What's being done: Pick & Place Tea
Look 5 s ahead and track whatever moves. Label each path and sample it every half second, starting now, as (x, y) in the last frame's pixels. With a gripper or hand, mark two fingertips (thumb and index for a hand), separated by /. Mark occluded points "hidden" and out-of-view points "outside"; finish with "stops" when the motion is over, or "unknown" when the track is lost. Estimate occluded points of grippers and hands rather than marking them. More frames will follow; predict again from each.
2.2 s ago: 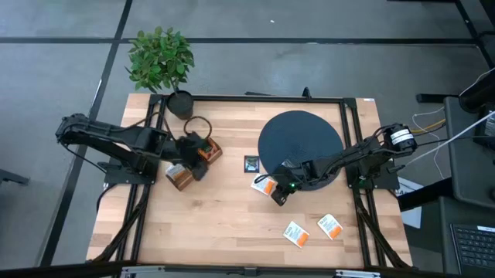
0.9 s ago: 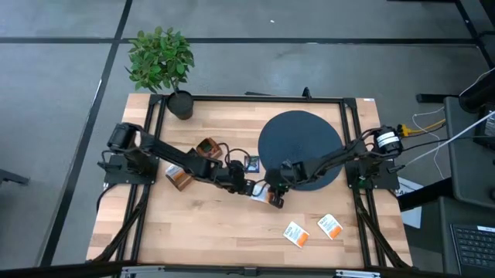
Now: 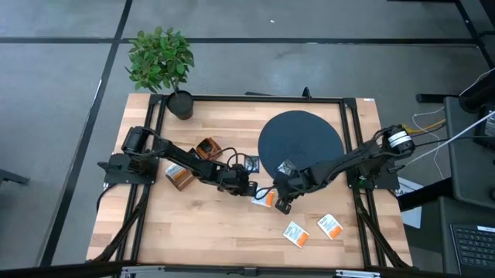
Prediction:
white and orange tea packet: (263, 197) (262, 195) (261, 193) (259, 191) (254, 189) (242, 191) (222, 199) (206, 205) hidden hidden hidden
robot's left gripper: (248, 193)/(250, 193) (249, 193)/(253, 194) (249, 192)/(253, 194) (253, 191)/(256, 192) (253, 192)/(253, 192) (242, 186)/(242, 186) (218, 193)/(219, 193) (195, 207)/(195, 207) (176, 188)/(176, 188) (174, 170)/(174, 170) (173, 172)/(173, 172)
robot's right gripper: (280, 197)/(280, 197) (273, 202)/(273, 202) (268, 197)/(268, 196) (267, 195)/(267, 195) (267, 195)/(268, 195) (269, 198)/(269, 197) stops

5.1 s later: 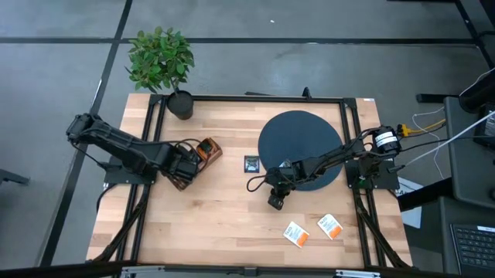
dark blue tea packet: (251, 164) (251, 164) (251, 164) (251, 164) (251, 164) (251, 164) (251, 164) (251, 169) (251, 172) (250, 171) (252, 179)
person's hand: outside outside outside (62, 4)/(59, 7) (168, 9)/(164, 14) (244, 14)/(240, 19) (347, 35)/(341, 41) (435, 66)/(427, 72) outside outside outside
robot's left gripper: (173, 171)/(173, 172) (172, 171)/(172, 171) (171, 170)/(172, 171) (175, 168)/(178, 171) (195, 164)/(198, 166) (226, 172)/(229, 174) (226, 181)/(228, 184) (222, 176)/(224, 179) (223, 174)/(224, 177) (223, 173)/(225, 176) (224, 169)/(225, 173)
robot's right gripper: (271, 199)/(271, 199) (271, 199)/(271, 199) (271, 199)/(271, 199) (271, 199)/(271, 199) (270, 199)/(271, 198) (266, 184)/(266, 183) (255, 168)/(255, 167) (250, 173)/(251, 172) (261, 195)/(261, 195) (252, 176)/(252, 176) (250, 173)/(251, 173)

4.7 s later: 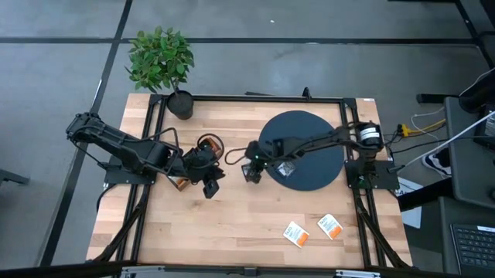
dark blue tea packet: (250, 171) (253, 185) (256, 198) (258, 211) (258, 211) (258, 211) (258, 212) (258, 212) (256, 212) (253, 213) (251, 214)
robot's left gripper: (223, 172)/(225, 175) (224, 169)/(226, 172) (224, 170)/(226, 173) (228, 188)/(230, 191) (242, 209)/(245, 210) (241, 212)/(244, 213) (249, 209)/(252, 210) (248, 208)/(250, 208) (247, 208)/(250, 209) (247, 209)/(250, 210) (246, 210)/(246, 210)
robot's right gripper: (250, 168)/(250, 167) (251, 183)/(251, 182) (254, 201)/(253, 200) (270, 192)/(270, 192) (274, 200)/(274, 200) (272, 207)/(272, 207) (270, 213)/(270, 213) (269, 214)/(269, 213) (269, 213)/(269, 213) (260, 216)/(260, 216) (262, 217)/(262, 216)

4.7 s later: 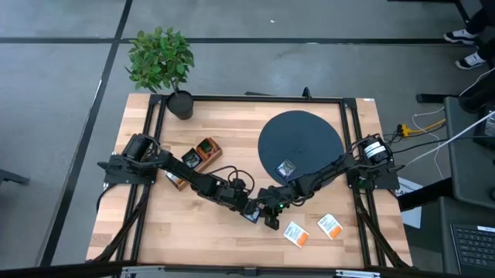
dark blue tea packet: (251, 213) (250, 215) hidden hidden (192, 191) (189, 189) hidden (192, 161) stops
robot's left gripper: (247, 209)/(249, 210) (245, 210)/(245, 210) (238, 212)/(238, 212) (219, 201)/(219, 201) (195, 188)/(195, 188) (189, 183)/(189, 183) (193, 169)/(193, 169) (192, 155)/(192, 155) (192, 154)/(192, 154) stops
robot's right gripper: (261, 216)/(261, 216) (262, 218)/(263, 217) (270, 218)/(271, 218) (278, 211)/(278, 211) stops

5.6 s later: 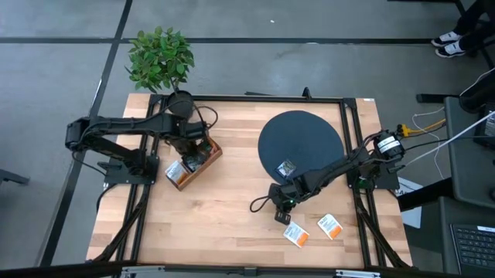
white and orange tea packet: (296, 234) (296, 234) (296, 234) (296, 234) (296, 234) (289, 226) (283, 217) (279, 213) (278, 211) stops
robot's left gripper: (193, 155)/(195, 156) (223, 176)/(225, 178) (251, 206)/(252, 207) (256, 216)/(257, 218) (252, 216)/(253, 218) (248, 218)/(249, 220) (263, 204)/(265, 207) (265, 206)/(268, 211) (265, 205)/(268, 210) stops
robot's right gripper: (278, 211)/(278, 210) (286, 213)/(286, 212) (301, 216)/(301, 215) (306, 242)/(306, 242) (302, 243)/(303, 242) (287, 223)/(287, 223) (283, 217)/(283, 216) (282, 216)/(282, 216) (279, 215)/(279, 214) stops

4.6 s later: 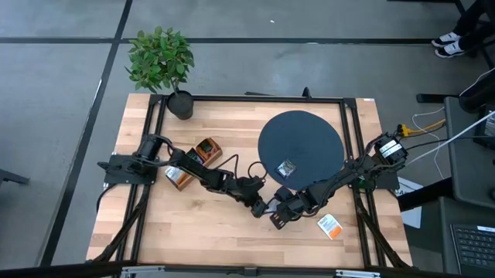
white and orange tea packet: (276, 209) (275, 208) (260, 206) (242, 197) (224, 190) (209, 185) (207, 181) (199, 174) (180, 168) stops
robot's left gripper: (269, 208)/(269, 208) (265, 207)/(265, 207) (252, 205)/(252, 205) (237, 193)/(237, 193) (210, 192)/(210, 192) (202, 188)/(202, 188) (201, 181)/(201, 181) (196, 180)/(196, 180) (175, 178)/(175, 178) (172, 176)/(172, 176) (170, 174)/(170, 174)
robot's right gripper: (278, 214)/(278, 214) (278, 215)/(279, 215) (280, 231)/(282, 229) (288, 224)/(290, 223) (285, 214)/(286, 212) (282, 210)/(283, 208) (272, 211)/(273, 209) (271, 211)/(272, 209) (272, 209)/(272, 207) stops

